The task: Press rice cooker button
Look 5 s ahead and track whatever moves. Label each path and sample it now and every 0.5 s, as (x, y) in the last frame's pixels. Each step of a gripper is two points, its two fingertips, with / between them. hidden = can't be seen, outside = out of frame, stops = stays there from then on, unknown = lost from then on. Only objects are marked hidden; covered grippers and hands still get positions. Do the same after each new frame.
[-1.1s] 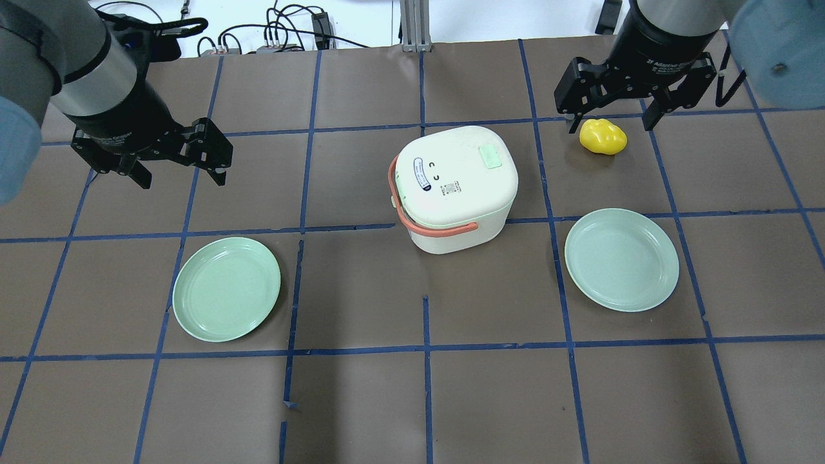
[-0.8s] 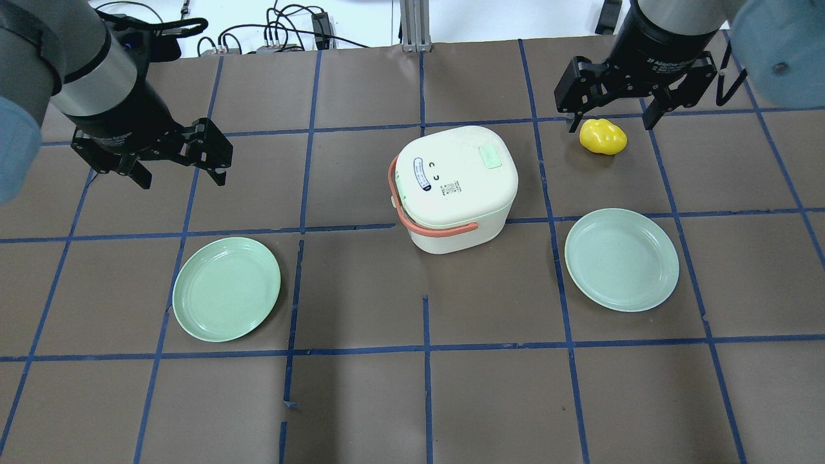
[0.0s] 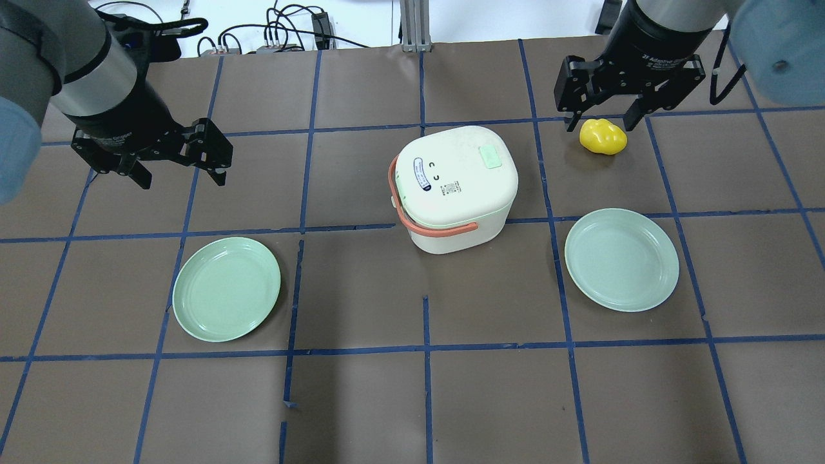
robot's right gripper: (568, 123)/(628, 125) (580, 139)/(597, 140) (553, 139)/(553, 139) (521, 113)/(521, 113) (490, 115)/(490, 115) (486, 122)/(486, 122) (490, 129)/(490, 129) (489, 140)/(489, 140) (488, 149)/(488, 149) stops

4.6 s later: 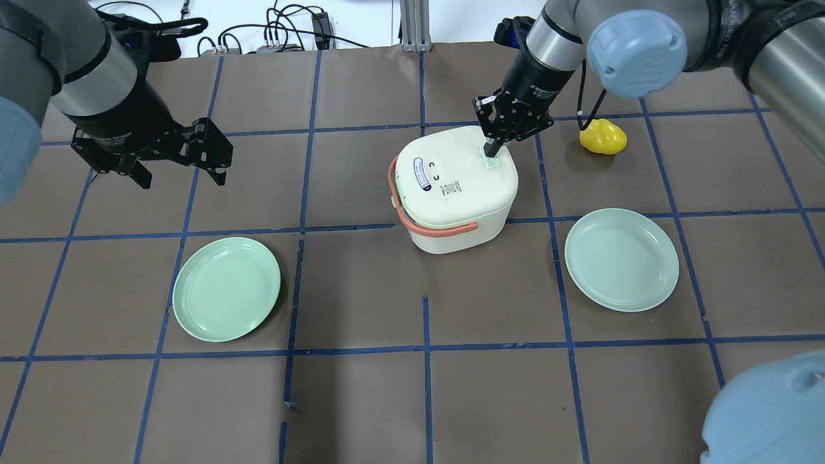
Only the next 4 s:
robot's right gripper: (487, 152)/(487, 152) (486, 152)/(486, 152) (488, 149)/(488, 149) (498, 140)/(498, 140) (518, 115)/(544, 119) (550, 80)/(618, 90) (573, 89)/(644, 100) (569, 95)/(638, 106) (563, 106)/(629, 117)

